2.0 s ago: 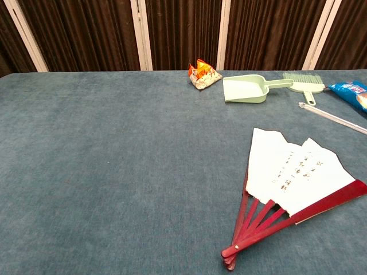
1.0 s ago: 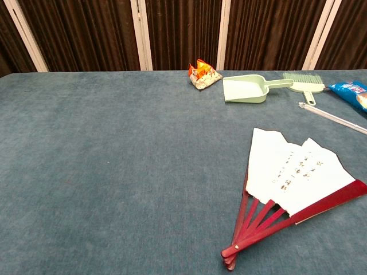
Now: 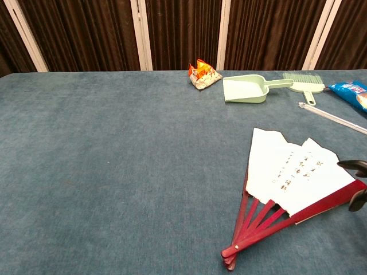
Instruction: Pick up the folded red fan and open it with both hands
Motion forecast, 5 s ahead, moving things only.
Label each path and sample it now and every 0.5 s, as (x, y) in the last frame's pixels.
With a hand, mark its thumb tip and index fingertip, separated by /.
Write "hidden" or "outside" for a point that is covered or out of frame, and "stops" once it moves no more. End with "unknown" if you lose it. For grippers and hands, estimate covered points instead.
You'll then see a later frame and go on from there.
red folding paper fan: (289, 186) (289, 186) (289, 186) (289, 186) (289, 186) (289, 186) (289, 186) (291, 186) (294, 189) (296, 188) (280, 177)
right hand: (366, 255)/(351, 210) (353, 252)/(330, 205) (335, 249)/(312, 204) (315, 241)/(298, 205) (299, 235)/(289, 210) (289, 234)/(285, 216) (284, 230)/(286, 220) (286, 229)/(290, 220) (285, 228)/(294, 223) (289, 223)/(300, 218) (271, 188)/(286, 180)

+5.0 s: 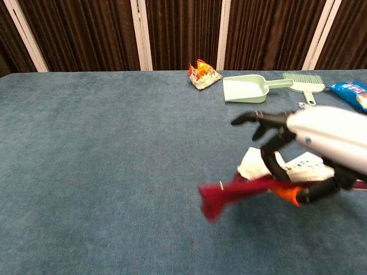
red folding paper fan: (280, 177) (249, 118) (221, 83) (146, 81) (87, 95) (71, 97) (77, 95) (84, 92) (88, 92) (91, 93) (92, 95)
right hand: (271, 188)/(286, 180) (233, 100)/(244, 89) (184, 48)/(195, 34) (103, 28)/(115, 13) (10, 34)/(23, 14) (0, 37)/(0, 17) (0, 31)/(3, 11) (0, 21)/(13, 3) (0, 11)/(11, 0) (0, 13)/(13, 0) (0, 14)/(13, 0)
left hand: outside outside outside outside outside outside (28, 123)/(17, 99) (27, 112)/(16, 107) (30, 111)/(19, 105) (54, 137)/(46, 103) (69, 127)/(57, 113)

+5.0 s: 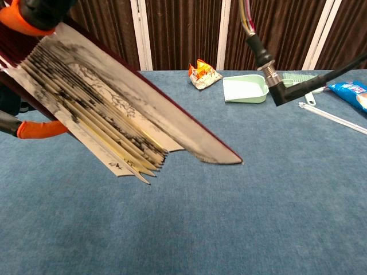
red folding paper fan: (92, 95) (106, 86) (101, 66) (105, 47) (125, 47) (143, 46) (168, 42) (192, 48) (199, 69) (205, 74) (215, 83)
right hand: (0, 14)/(13, 0) (36, 9)/(50, 0) (87, 6)/(100, 0) (133, 15)/(145, 2) (178, 27)/(190, 12) (206, 29)/(218, 15) (236, 27)/(249, 13) (265, 38)/(278, 22) (267, 60)/(278, 47) (273, 70)/(286, 60) (281, 84)/(295, 75)
left hand: (69, 127)/(57, 113) (62, 118)/(48, 109) (53, 78)/(39, 66) (64, 54)/(45, 36) (63, 47)/(46, 28) (54, 42)/(37, 25) (63, 44)/(46, 30) (72, 47)/(57, 34) (91, 63)/(79, 51) (100, 69)/(90, 59) (105, 77)/(96, 67)

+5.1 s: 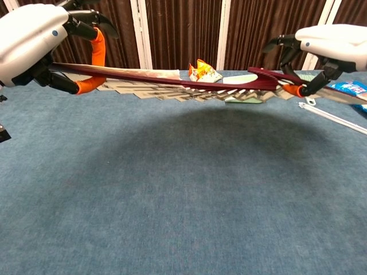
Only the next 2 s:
red folding paper fan: (217, 85) (244, 105) (268, 154) stops
right hand: (283, 87)/(296, 78) (309, 112)/(312, 105) (354, 174)/(333, 137) (365, 136)/(352, 98) outside
left hand: (106, 78)/(97, 69) (100, 85)/(119, 36) (80, 57)/(89, 0) outside outside

